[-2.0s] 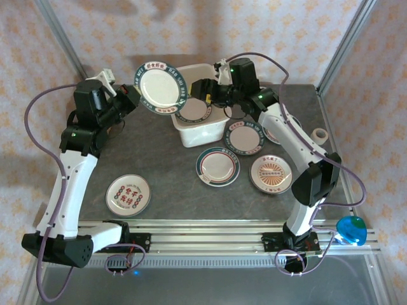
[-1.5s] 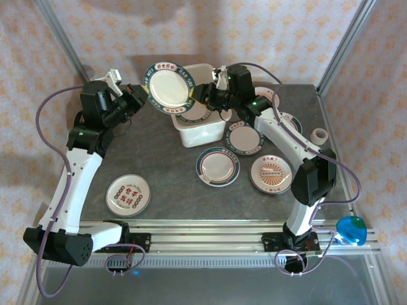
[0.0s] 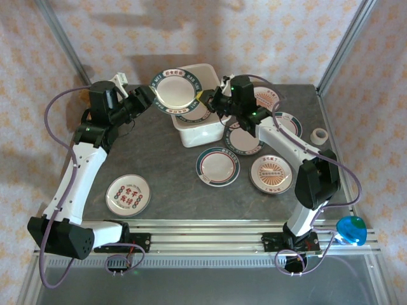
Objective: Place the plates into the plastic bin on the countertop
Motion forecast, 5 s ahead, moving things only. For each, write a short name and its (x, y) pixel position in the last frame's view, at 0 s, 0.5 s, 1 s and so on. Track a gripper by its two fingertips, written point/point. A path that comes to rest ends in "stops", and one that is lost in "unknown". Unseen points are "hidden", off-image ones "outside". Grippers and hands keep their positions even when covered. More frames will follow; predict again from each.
white plate with green lettered rim: (176, 91) (185, 91) (195, 91) (194, 95) (194, 96) (193, 98) (192, 103) (193, 106) stops
robot's left gripper: (146, 97)/(153, 91) (141, 103)/(151, 96) (138, 107)/(150, 102) (135, 112)/(147, 107) (133, 116)/(145, 111) (135, 118)/(147, 114) (135, 117)/(147, 114) (135, 118)/(146, 114) (133, 124)/(145, 121) (133, 132)/(145, 127) (126, 141)/(139, 135)
robot's right gripper: (198, 97)/(198, 97) (210, 92)/(211, 92) (213, 100)/(213, 100) (207, 100)/(207, 100) (204, 105)/(204, 105) (201, 104)/(201, 104) (199, 110)/(199, 110) (198, 115)/(198, 115) (196, 112)/(199, 119) (192, 105)/(200, 124) (194, 100)/(204, 119)

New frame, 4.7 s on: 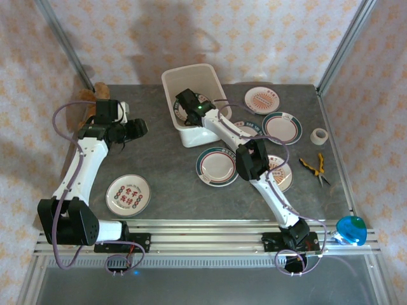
white plate with red characters: (128, 196) (128, 196) (128, 196) (128, 196) (128, 196) (128, 196) (130, 195) (129, 194) (128, 194) (135, 178) (140, 158)
robot's left gripper: (132, 133)/(144, 128) (123, 147)/(135, 139) (125, 170)/(137, 162) (136, 179)/(147, 173) (137, 184)/(148, 178) (138, 186)/(149, 181) (140, 185)/(149, 181) (143, 183)/(147, 181) (143, 183)/(146, 181) (142, 168)/(144, 167) (138, 146)/(139, 146)
robot's right gripper: (191, 105)/(200, 124) (195, 96)/(207, 115) (202, 91)/(222, 100) (221, 112)/(240, 116) (220, 119)/(240, 121) (217, 121)/(237, 123) (216, 122)/(236, 124) (215, 123)/(236, 125) (215, 122)/(236, 124) (213, 122)/(229, 122) (197, 127)/(209, 123)

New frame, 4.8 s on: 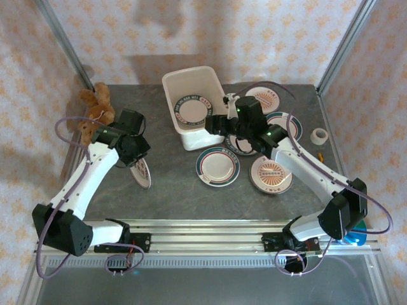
white plate with red characters: (139, 169) (141, 141) (147, 127) (152, 120) (157, 113) (170, 96) (198, 71) (205, 83) (200, 94) (197, 96) (195, 101)
robot's left gripper: (140, 155)/(141, 154) (135, 128)/(135, 128) (142, 111)/(142, 111) (144, 108)/(144, 108) (145, 106)/(145, 106) (138, 105)/(146, 92) (131, 91)/(146, 79) (141, 105)/(157, 98) (142, 111)/(158, 106) (138, 113)/(154, 107) (134, 116)/(151, 111)
robot's right gripper: (207, 122)/(219, 120) (181, 137)/(191, 128) (165, 145)/(173, 133) (162, 130)/(168, 124) (167, 123)/(168, 123) (175, 113)/(175, 113) (213, 82)/(213, 82) (214, 98)/(214, 98) (210, 101)/(210, 102) (202, 106)/(202, 106) (198, 112)/(198, 112)

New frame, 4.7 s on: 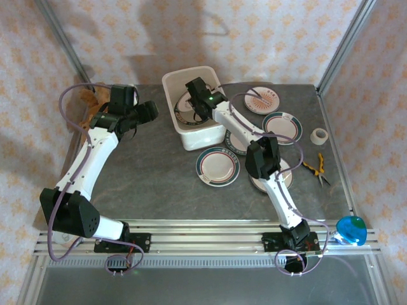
white plate with red characters: (195, 98) (195, 103) (194, 107) (194, 110) stops
plate with green and red rings: (218, 166) (218, 166) (218, 166) (218, 166) (218, 166) (218, 166) (218, 166) (219, 166) (216, 167) (192, 167) (168, 162)
robot's left gripper: (136, 115)/(152, 109) (134, 118)/(151, 113) (134, 124)/(151, 119) (139, 139)/(155, 133) (150, 149)/(165, 144) (178, 169)/(191, 166) (192, 175)/(204, 171) (200, 171)/(207, 168) (203, 168)/(203, 168) (184, 168)/(184, 168) (150, 169)/(150, 169)
robot's right gripper: (200, 106)/(200, 106) (198, 112)/(198, 113) (192, 106)/(202, 120) (190, 98)/(204, 115) (186, 93)/(202, 107) (208, 82)/(226, 90) (234, 107)/(245, 111) (236, 109)/(247, 113) (236, 110)/(247, 114) (228, 112)/(239, 115) (216, 107)/(225, 110)

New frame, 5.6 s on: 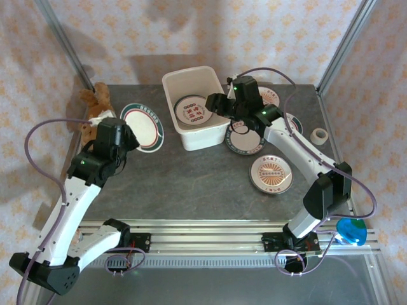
plate with green and red rings: (142, 128) (165, 103) (175, 95) (181, 91) (183, 86) (182, 81) (185, 82) (189, 89) (194, 95) (192, 101) (193, 106)
robot's left gripper: (125, 134)/(126, 134) (143, 106)/(143, 106) (158, 99)/(158, 99) (161, 94)/(161, 94) (163, 90)/(163, 90) (161, 86)/(161, 86) (149, 76)/(161, 70) (133, 81)/(145, 74) (130, 92)/(142, 85) (127, 96)/(140, 90) (126, 102)/(139, 97)
robot's right gripper: (208, 102)/(216, 105) (190, 98)/(198, 101) (193, 96)/(201, 99) (205, 91)/(213, 95) (202, 91)/(205, 94) (204, 88)/(205, 88) (210, 80)/(210, 80) (206, 92)/(206, 92) (207, 103)/(207, 103) (201, 108)/(201, 108) (202, 114)/(202, 114)

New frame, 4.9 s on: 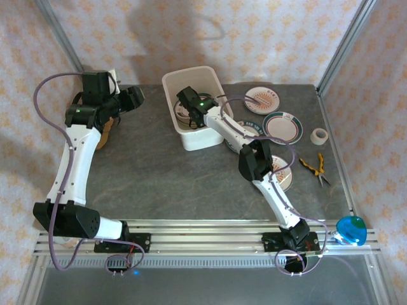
robot's left gripper: (126, 100)/(139, 95) (125, 105)/(138, 100) (128, 113)/(141, 107) (150, 125)/(162, 121) (192, 146)/(205, 144) (231, 159)/(244, 156) (246, 171)/(258, 171) (248, 173)/(260, 173) (250, 176)/(261, 176) (253, 176)/(259, 176) (256, 176)/(257, 175)
robot's right gripper: (202, 114)/(202, 114) (197, 110)/(200, 117) (193, 103)/(204, 122) (195, 87)/(215, 101) (259, 91)/(276, 102) (274, 111)/(287, 120) (272, 117)/(285, 125) (273, 120)/(285, 128) (273, 122)/(284, 130) stops

